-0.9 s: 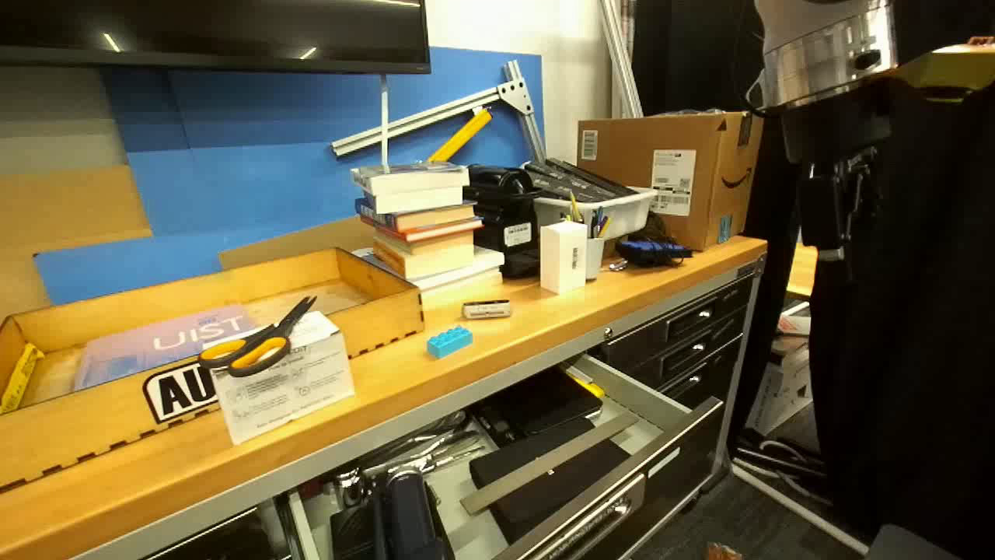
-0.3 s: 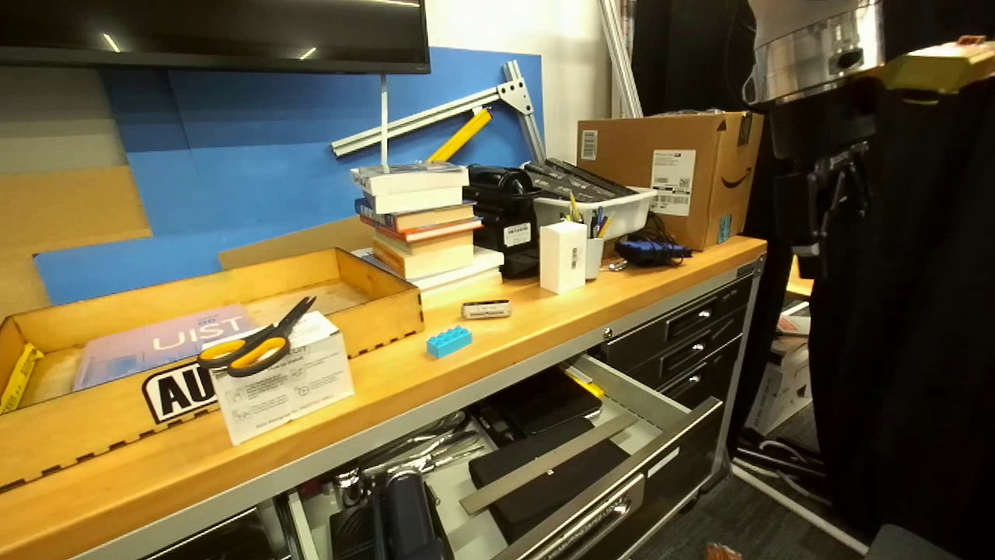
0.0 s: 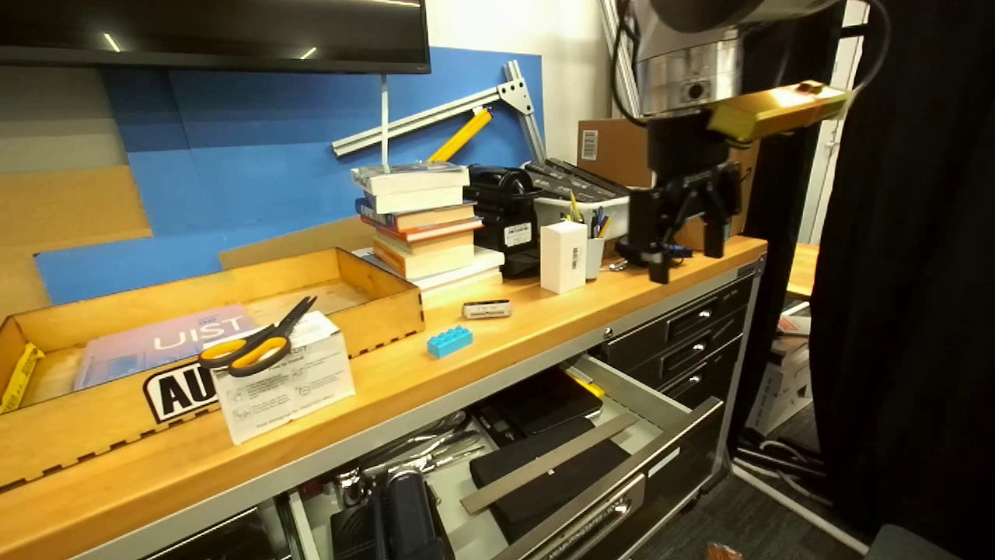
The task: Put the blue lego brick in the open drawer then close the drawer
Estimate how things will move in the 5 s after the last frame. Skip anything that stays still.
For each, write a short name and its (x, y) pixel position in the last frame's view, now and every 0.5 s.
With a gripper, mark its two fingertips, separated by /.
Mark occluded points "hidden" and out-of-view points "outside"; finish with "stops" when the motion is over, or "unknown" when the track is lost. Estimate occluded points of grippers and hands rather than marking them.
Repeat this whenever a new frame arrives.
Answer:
blue lego brick: (449, 341) (449, 341) (449, 341) (455, 339) (468, 337) (494, 339) (548, 395) (557, 456) stops
gripper: (718, 256)/(669, 281) (557, 289)/(504, 313) (499, 308)/(451, 332) (478, 328)/(431, 351) (470, 332)/(437, 350) (511, 331)/(478, 349) (570, 390)/(534, 412) (579, 418)/(532, 452) (680, 405)/(629, 436) (718, 436)/(669, 471) (679, 442)/(637, 491)

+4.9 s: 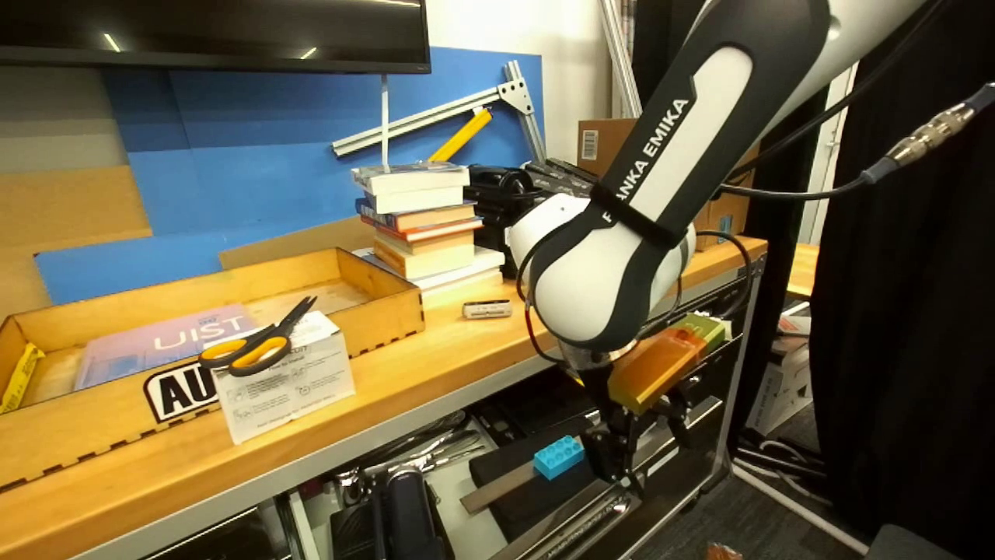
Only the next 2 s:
blue lego brick: (558, 457) (525, 430) (496, 403) hidden hidden
black drawer with metal handle: (513, 476) (482, 464) (460, 454) (447, 447) (446, 446)
gripper: (683, 447)/(640, 494) (635, 408)/(597, 459) (585, 383)/(546, 428) (540, 369)/(499, 409) (546, 363)/(505, 402)

